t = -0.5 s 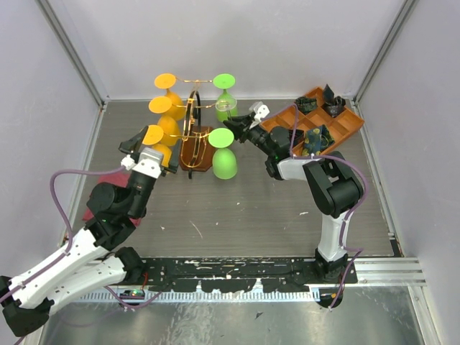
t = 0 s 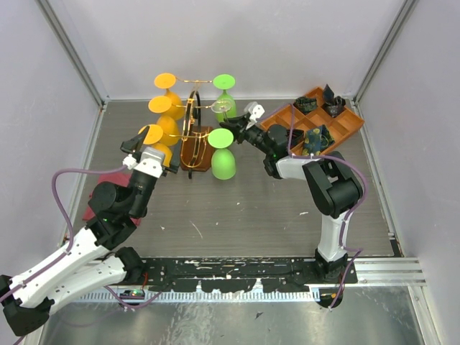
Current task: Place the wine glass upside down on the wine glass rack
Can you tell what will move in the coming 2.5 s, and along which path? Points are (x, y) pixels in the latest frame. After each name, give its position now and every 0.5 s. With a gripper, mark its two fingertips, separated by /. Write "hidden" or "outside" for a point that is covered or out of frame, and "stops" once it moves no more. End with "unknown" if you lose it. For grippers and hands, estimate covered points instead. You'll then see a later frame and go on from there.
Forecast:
robot's left gripper: (151, 127)/(180, 138) (151, 128)/(180, 140) (151, 128)/(183, 140) (122, 106)/(154, 106) (98, 108)/(127, 100) (97, 108)/(124, 97)
robot's right gripper: (220, 123)/(223, 120) (220, 130)/(227, 122) (237, 129)/(250, 119) (264, 104)/(291, 96) (286, 99)/(316, 96) (294, 97)/(326, 94)

